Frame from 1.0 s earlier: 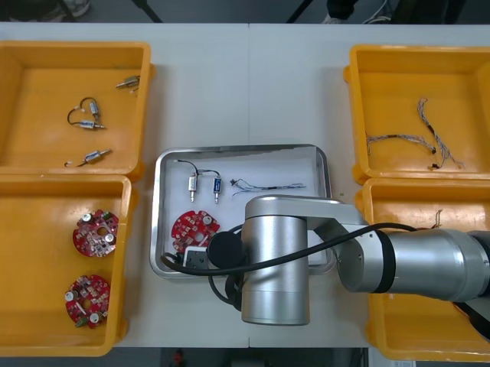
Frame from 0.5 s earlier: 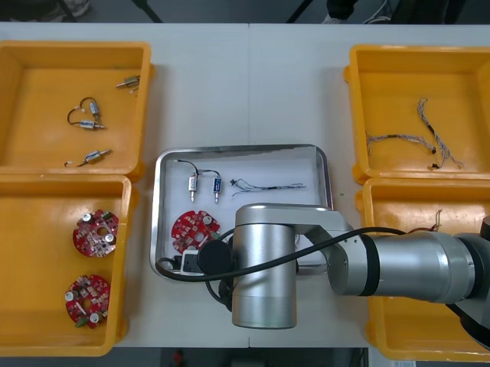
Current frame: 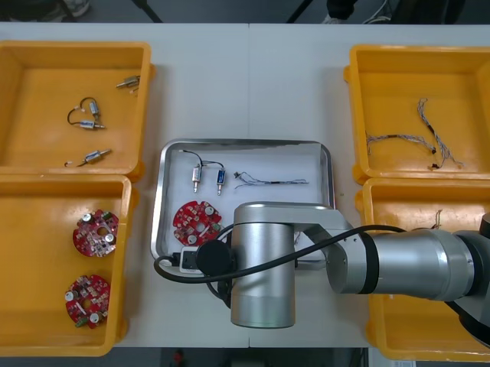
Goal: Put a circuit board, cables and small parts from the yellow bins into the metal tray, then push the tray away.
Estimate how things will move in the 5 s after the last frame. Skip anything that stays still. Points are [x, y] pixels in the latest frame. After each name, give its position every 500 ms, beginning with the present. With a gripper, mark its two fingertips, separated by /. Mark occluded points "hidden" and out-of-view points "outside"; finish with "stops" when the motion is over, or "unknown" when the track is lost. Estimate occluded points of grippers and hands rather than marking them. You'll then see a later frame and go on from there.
metal tray: [243, 204] [243, 172] [243, 139] [243, 107] [242, 78] [242, 75] [242, 72] stops
gripper: [245, 261]/[245, 269] [243, 225]/[243, 233] [241, 188]/[241, 196] [241, 153]/[240, 160] [245, 122]/[243, 129] [243, 120]/[242, 128] [242, 119]/[240, 126] [247, 120]/[244, 127] [282, 126]/[278, 134] [346, 138]/[345, 147] [411, 158]/[413, 168]

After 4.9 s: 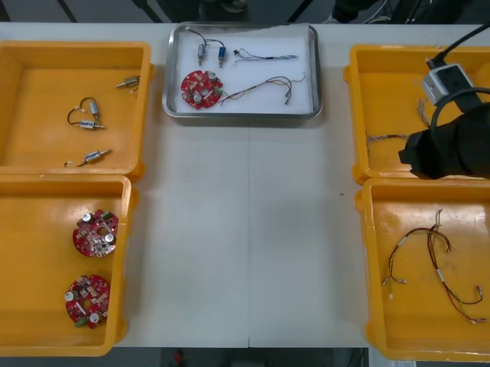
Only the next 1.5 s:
gripper: [400, 152]/[402, 161] [446, 188]/[447, 198] [465, 216]/[467, 227] [469, 221]/[470, 232]

